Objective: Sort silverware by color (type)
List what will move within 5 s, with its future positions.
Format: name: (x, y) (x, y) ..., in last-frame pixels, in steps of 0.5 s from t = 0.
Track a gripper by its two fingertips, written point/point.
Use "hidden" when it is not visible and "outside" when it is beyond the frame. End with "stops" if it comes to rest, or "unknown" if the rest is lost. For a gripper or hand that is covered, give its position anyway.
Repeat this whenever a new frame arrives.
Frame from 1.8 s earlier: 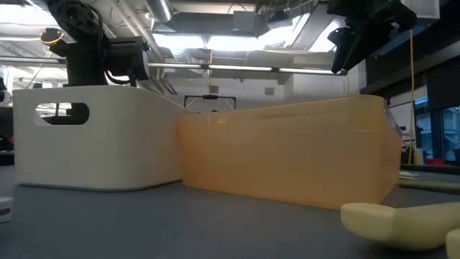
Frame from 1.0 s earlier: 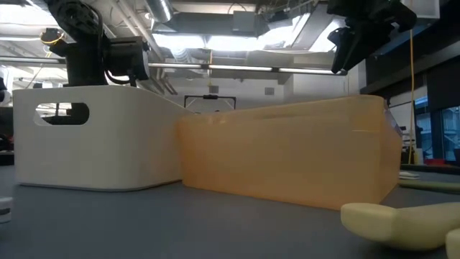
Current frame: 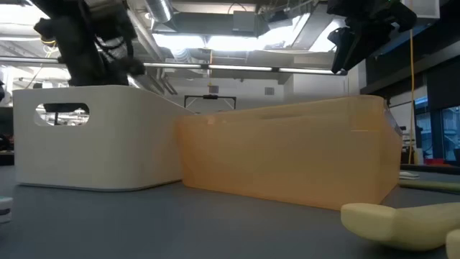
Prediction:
teal and white utensil: (152, 94) (137, 73) (68, 47) (52, 68) (54, 73) (55, 77) (55, 79) (52, 97) (50, 105) stops
robot's left gripper: (116, 129)/(119, 127) (124, 67)/(127, 63) (42, 34)/(48, 27) (36, 64)/(43, 58) (50, 79)/(57, 74) (64, 85)/(71, 80) (67, 86)/(73, 82) (64, 92)/(80, 80) (68, 96)/(86, 82) (72, 90)/(90, 76) (134, 80)/(143, 66)

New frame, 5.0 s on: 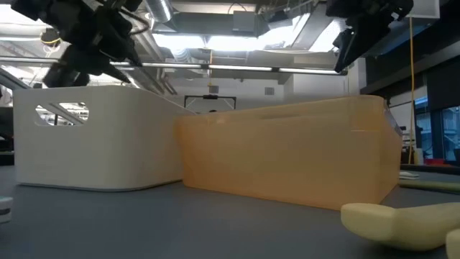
robot's left gripper: (134, 80)/(143, 66) (146, 86)/(153, 73) (149, 86)/(154, 75) stops
robot's right gripper: (345, 62)/(338, 69) (345, 82)/(349, 85) (350, 111)/(355, 111) (354, 154)/(361, 156) (353, 167)/(361, 167) (358, 175)/(363, 175) (360, 176)/(362, 175) (361, 176)/(361, 176) (358, 170)/(359, 170) (353, 156)/(354, 156) (331, 136)/(331, 136)

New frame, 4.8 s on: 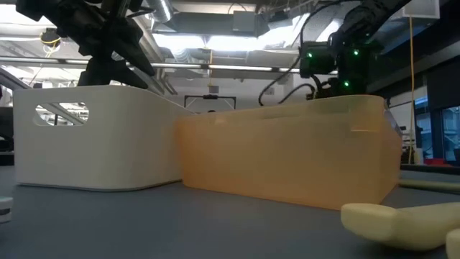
teal and white utensil: hidden hidden hidden (239, 39) (226, 23) (213, 24) (210, 24) (206, 23) stops
robot's left gripper: (149, 87)/(155, 75) (154, 87)/(160, 78) (169, 67)/(174, 59) (190, 33)/(194, 25) (207, 36)/(213, 25) (208, 44)/(215, 34) (207, 42)/(214, 32) (207, 40)/(214, 31) (209, 38)/(212, 34) stops
robot's right gripper: (341, 148)/(341, 147) (308, 115)/(308, 115) (255, 72)/(255, 73) (238, 22)/(238, 23) (221, 1)/(221, 1) (212, 4)/(213, 5) outside outside outside outside outside/(208, 2)

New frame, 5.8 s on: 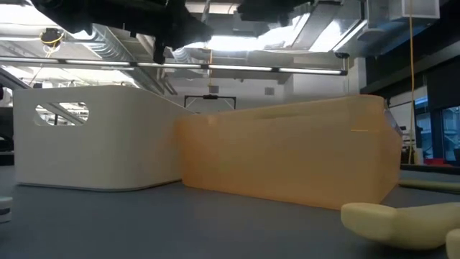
teal and white utensil: (50, 105) (50, 105) (50, 105) (50, 105) (50, 105) (53, 106) (58, 109) stops
teal and white utensil: (204, 20) (140, 13) hidden (101, 40) (68, 49) (55, 62) (58, 76) (51, 85) (63, 91) stops
robot's left gripper: (212, 33)/(214, 30) outside outside outside outside (18, 44)/(27, 40) (24, 64)/(33, 59) (14, 64)/(30, 55) (16, 68)/(38, 55) (17, 68)/(39, 55) (51, 60)/(68, 45)
robot's right gripper: (240, 9)/(243, 15) (260, 42)/(262, 45) (287, 65)/(285, 68) (287, 65)/(285, 68) (285, 64)/(283, 67) (284, 63)/(282, 66) (279, 59)/(278, 63) stops

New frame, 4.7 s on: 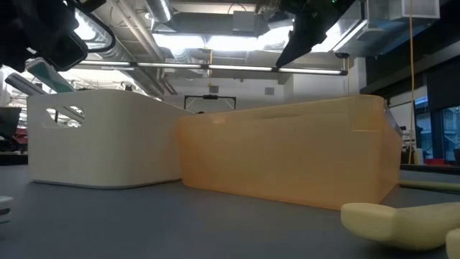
robot's left gripper: (22, 67)/(44, 54) (79, 52)/(92, 37) (131, 62)/(137, 50) (137, 91)/(144, 85) (91, 123)/(101, 121) (98, 134)/(107, 134) (97, 151)/(107, 152) (95, 162)/(105, 164) (93, 166)/(103, 168) (96, 167)/(102, 168) (108, 154)/(114, 154)
robot's right gripper: (279, 60)/(278, 63) (279, 60)/(278, 63) (279, 60)/(278, 63) (280, 60)/(279, 64) (280, 60)/(279, 64) (277, 73)/(276, 76) (277, 76)/(276, 79) (277, 76)/(276, 79) (277, 76)/(276, 79) (305, 67)/(302, 71) (362, 38)/(355, 48)

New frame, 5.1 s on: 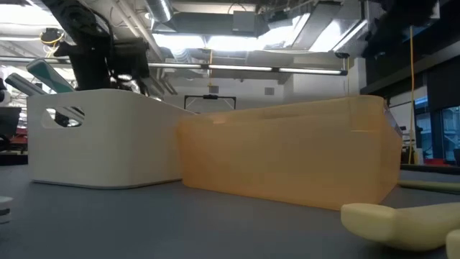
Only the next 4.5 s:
pale yellow utensil: hidden hidden (174, 54) (207, 48) (231, 79) (236, 106) (233, 114) hidden hidden hidden
robot's left gripper: (114, 148)/(120, 148) (150, 99)/(155, 98) (181, 41)/(184, 38) (211, 46)/(213, 42) (239, 75)/(242, 74) (240, 106)/(243, 106) (237, 115)/(240, 115) stops
robot's right gripper: (374, 41)/(367, 53) (389, 47)/(381, 60) (389, 47)/(380, 60) (386, 48)/(378, 60) (386, 48)/(378, 60) (386, 48)/(378, 60) (386, 48)/(378, 60) (386, 48)/(378, 60) (387, 47)/(381, 60) (420, 32)/(413, 52)

